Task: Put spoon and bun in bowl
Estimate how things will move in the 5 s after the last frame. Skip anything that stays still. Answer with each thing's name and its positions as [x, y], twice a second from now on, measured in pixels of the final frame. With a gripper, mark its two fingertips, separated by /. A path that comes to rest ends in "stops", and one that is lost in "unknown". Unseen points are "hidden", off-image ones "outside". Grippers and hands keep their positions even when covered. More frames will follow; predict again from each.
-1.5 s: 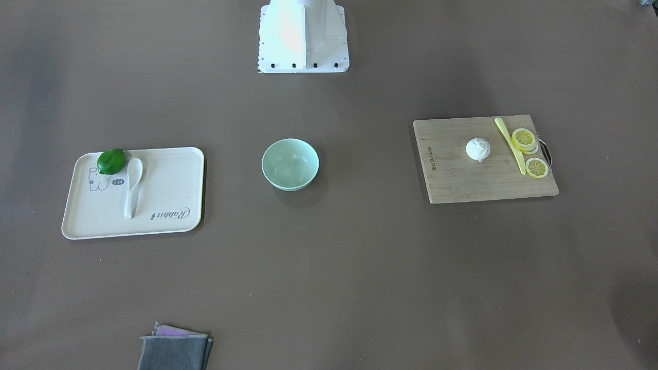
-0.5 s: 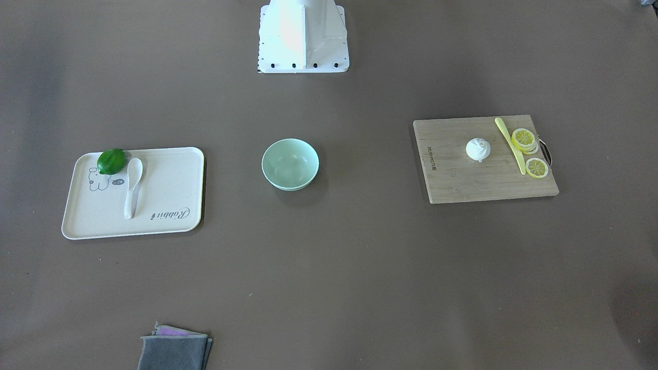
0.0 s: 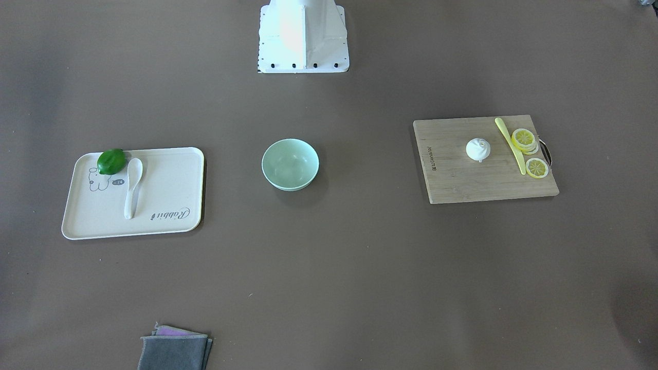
white spoon: [133, 185] [133, 185] [133, 185] [133, 185] [133, 185] [141, 185] [150, 186] [183, 181] [241, 169] [269, 166] [273, 168]
robot's left gripper: outside outside/[648, 155] outside/[616, 158] outside/[614, 158] outside/[613, 158] [657, 179]/[611, 158] [657, 179]/[611, 158] [657, 179]/[611, 158] [656, 178]/[611, 158] [656, 178]/[611, 158] [649, 178]/[605, 158]
robot's right gripper: outside outside [83, 178]/[39, 179] [131, 202]/[94, 203] [144, 200]/[116, 200] [147, 198]/[125, 198] [145, 198]/[138, 198] [185, 200]/[179, 198] [250, 182]/[245, 178] [275, 169]/[270, 165] [280, 174]/[256, 159]

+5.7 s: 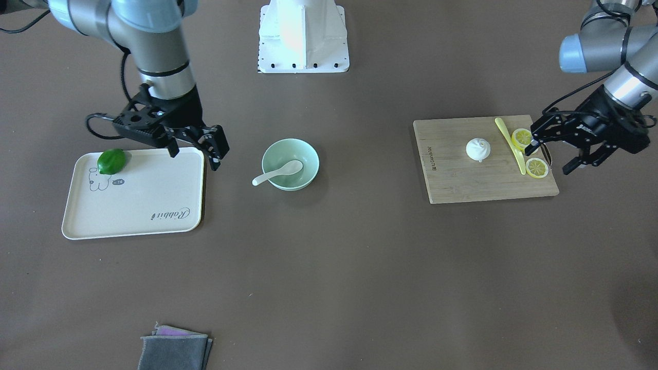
white bun: [478, 149] [478, 149] [477, 149] [461, 150] [404, 153] [348, 155] [300, 158] [283, 158] [292, 158] stops
robot's left gripper: [537, 171]/[503, 155] [506, 163]/[474, 148] [491, 159]/[460, 146] [480, 159]/[460, 151] [430, 162]/[424, 159] [327, 161]/[321, 158] [293, 169]/[279, 162] [303, 170]/[268, 153] [304, 169]/[270, 152] [367, 183]/[331, 167] [524, 193]/[481, 173]
robot's right gripper: [184, 167]/[143, 158] [71, 165]/[22, 169] [40, 162]/outside [37, 161]/outside [37, 161]/outside [33, 160]/outside [33, 160]/outside [33, 160]/outside [32, 160]/outside outside outside

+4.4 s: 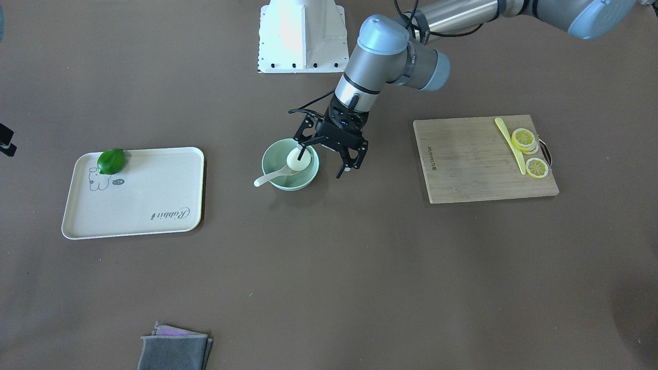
robot's left gripper: [337, 179]/[302, 162] [469, 190]/[429, 171] outside/[616, 162] outside outside outside stops
robot's right gripper: [13, 153]/outside outside outside outside outside outside stops

